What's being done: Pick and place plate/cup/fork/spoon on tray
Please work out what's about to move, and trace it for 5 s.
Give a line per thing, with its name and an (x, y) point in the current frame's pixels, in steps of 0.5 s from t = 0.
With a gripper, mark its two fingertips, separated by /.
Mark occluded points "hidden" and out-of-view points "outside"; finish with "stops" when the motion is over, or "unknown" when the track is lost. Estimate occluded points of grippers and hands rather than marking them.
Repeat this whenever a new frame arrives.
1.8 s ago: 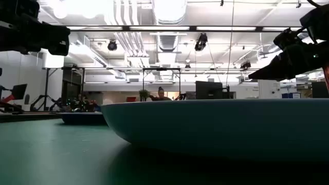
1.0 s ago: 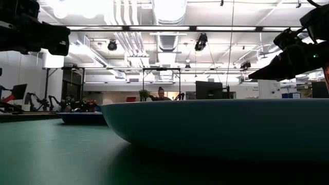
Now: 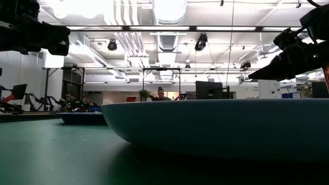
left gripper: (70, 31)/(68, 32) (70, 31)/(68, 32) (70, 31)/(68, 32) (70, 31)/(68, 32) (73, 31)/(71, 32) (64, 22)/(62, 23) (60, 12)/(57, 13) (93, 6)/(90, 7) (124, 6)/(120, 8) (155, 44)/(152, 46) (163, 82)/(158, 85)
right gripper: (248, 76)/(249, 78) (248, 76)/(249, 78) (248, 76)/(249, 78) (248, 76)/(249, 78) (248, 75)/(249, 77) (248, 72)/(249, 75) (248, 72)/(249, 75) (246, 48)/(247, 51) (245, 37)/(246, 40) (246, 31)/(246, 34) (246, 25)/(246, 28)

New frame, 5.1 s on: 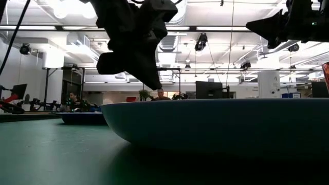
light blue plate: (226, 128) (226, 128) (226, 128) (226, 128) (224, 128) (222, 104) (189, 70) (163, 78) (142, 97) (129, 108) (128, 110)
left gripper: (161, 87)/(155, 89) (160, 96)/(152, 100) (162, 106)/(149, 113) (163, 111)/(150, 120) (158, 111)/(152, 116) (168, 81)/(165, 86) (150, 60)/(147, 64) (129, 71)/(126, 74) (110, 88)/(107, 91) (105, 95)/(101, 98) (123, 88)/(117, 91)

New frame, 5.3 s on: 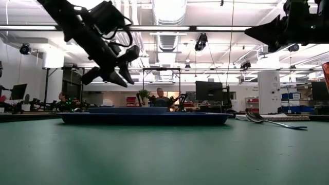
metal fork: hidden hidden hidden hidden hidden hidden hidden hidden (10, 105) (44, 73) (125, 60)
left gripper: (133, 84)/(126, 87) (83, 90)/(76, 92) (34, 97)/(26, 97) (16, 105)/(9, 106) (6, 114)/(2, 116) (2, 120)/(0, 121) (0, 123)/(0, 124) (0, 123)/(0, 124) (8, 106)/(6, 107) (52, 73)/(48, 73) (134, 59)/(131, 60)
right gripper: (245, 30)/(245, 33) (244, 31)/(245, 34) (244, 32)/(245, 35) (244, 33)/(245, 36) (244, 33)/(245, 36) (244, 33)/(245, 37) (244, 35)/(244, 38) (244, 36)/(244, 40) (244, 36)/(244, 39) (244, 31)/(244, 34) (249, 24)/(249, 28)

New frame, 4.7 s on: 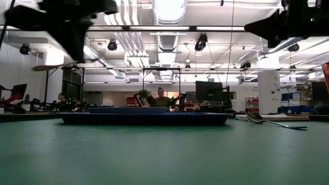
metal fork: (66, 65) (164, 56) (193, 64) (203, 86) (196, 100) (192, 105) (188, 109) (185, 112) stops
left gripper: (84, 62)/(81, 63) (167, 57)/(164, 58) (197, 59)/(193, 61) (207, 80)/(203, 82) (200, 96)/(196, 97) (195, 102)/(191, 102) (191, 105)/(186, 106) (187, 109)/(182, 109) (174, 84)/(169, 85) (158, 52)/(155, 53) (142, 19)/(140, 22)
right gripper: (244, 26)/(245, 29) (251, 24)/(252, 27) (263, 14)/(264, 18) (266, 12)/(267, 15) (265, 13)/(266, 16) (265, 14)/(266, 17) (265, 14)/(266, 17) (264, 15)/(265, 18) (254, 27)/(255, 30) (240, 41)/(242, 44) (227, 55)/(228, 58)

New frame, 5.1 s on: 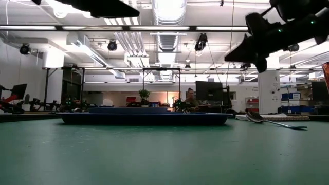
left gripper: (139, 13)/(137, 15) (122, 11)/(121, 14) (117, 13)/(115, 16) (116, 18)/(115, 21) stops
right gripper: (225, 58)/(226, 61) (202, 71)/(204, 74) (188, 92)/(190, 93) (191, 116)/(194, 116) (185, 114)/(188, 114) (187, 116)/(190, 116) (183, 115)/(186, 115) (180, 100)/(182, 100) (214, 103)/(217, 103) (248, 106)/(252, 106) (260, 113)/(267, 113)

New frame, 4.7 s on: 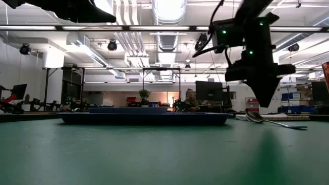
metal spoon: (273, 121) (272, 121) (270, 121) (260, 102) (222, 79) (208, 84) (202, 97) (196, 109) (194, 112) hidden hidden
right gripper: (262, 107)/(266, 107) (259, 117)/(268, 117) (258, 123)/(266, 124) (251, 103)/(256, 103) (215, 80)/(218, 80) (202, 86)/(205, 86) (198, 98)/(201, 99) (193, 111)/(196, 111) (192, 114)/(195, 114) (190, 110)/(197, 110) (181, 103)/(187, 103)

